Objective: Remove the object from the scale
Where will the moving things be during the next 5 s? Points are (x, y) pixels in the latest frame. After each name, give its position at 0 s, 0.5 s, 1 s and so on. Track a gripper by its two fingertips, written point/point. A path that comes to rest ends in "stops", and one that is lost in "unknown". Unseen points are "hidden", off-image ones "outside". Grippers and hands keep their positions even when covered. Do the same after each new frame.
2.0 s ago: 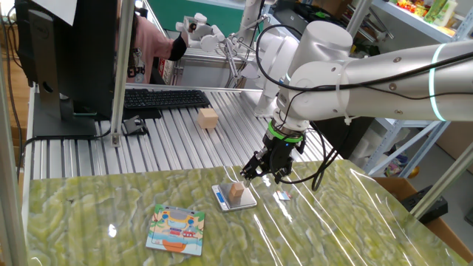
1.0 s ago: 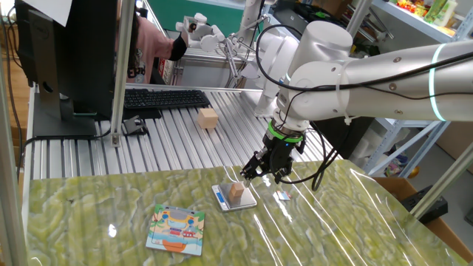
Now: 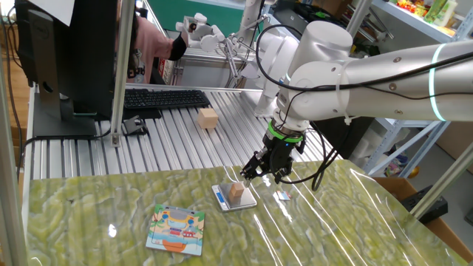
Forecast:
gripper: (245, 187)/(275, 184) (246, 187)/(274, 185) (253, 189)/(265, 189) (259, 189)/(259, 189) (259, 187)/(259, 187) (259, 178)/(259, 178) (258, 174)/(258, 174) (258, 174)/(258, 174) (258, 173)/(258, 173) stops

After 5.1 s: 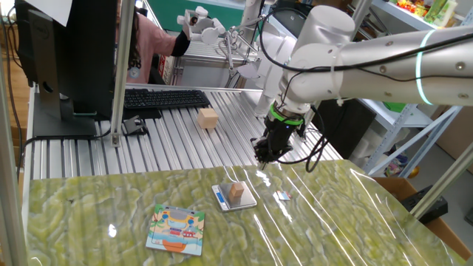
gripper: (260, 170)/(260, 170) (259, 165)/(259, 165) (255, 163)/(255, 163) (249, 168)/(249, 168) (246, 172)/(246, 172) (248, 171)/(248, 171) (248, 175)/(248, 175) (245, 176)/(247, 176) (240, 178)/(249, 178) stops

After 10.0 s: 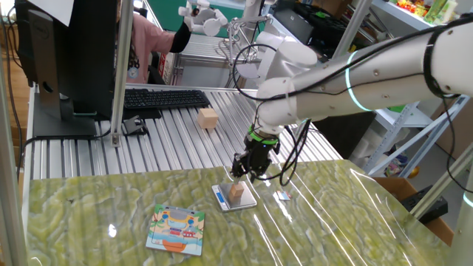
small wooden block: (236, 190) (236, 190) (236, 190) (236, 190) (236, 190) (236, 190) (238, 189) (243, 191) (243, 199) (244, 209) (244, 219)
gripper: (237, 185)/(249, 184) (234, 185)/(250, 184) (230, 186)/(246, 185) (228, 188)/(244, 187) (229, 189)/(244, 188) (231, 189)/(242, 188) (234, 189)/(241, 188) (239, 191)/(246, 190) (239, 199)/(246, 198) (238, 210)/(246, 210) (237, 218)/(245, 218)

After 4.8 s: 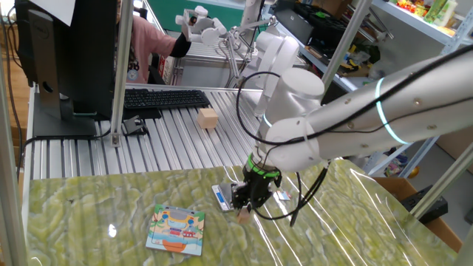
small wooden block: (244, 216) (245, 223) (241, 227) (237, 229) (233, 232) stops
gripper: (237, 215)/(245, 215) (238, 224)/(246, 224) (231, 228)/(239, 228) (228, 230)/(237, 231) (227, 232)/(235, 232) (227, 231)/(237, 231) (229, 226)/(253, 227) (241, 223)/(260, 222) (246, 209)/(262, 208) (258, 206)/(258, 206) (258, 206)/(258, 206)

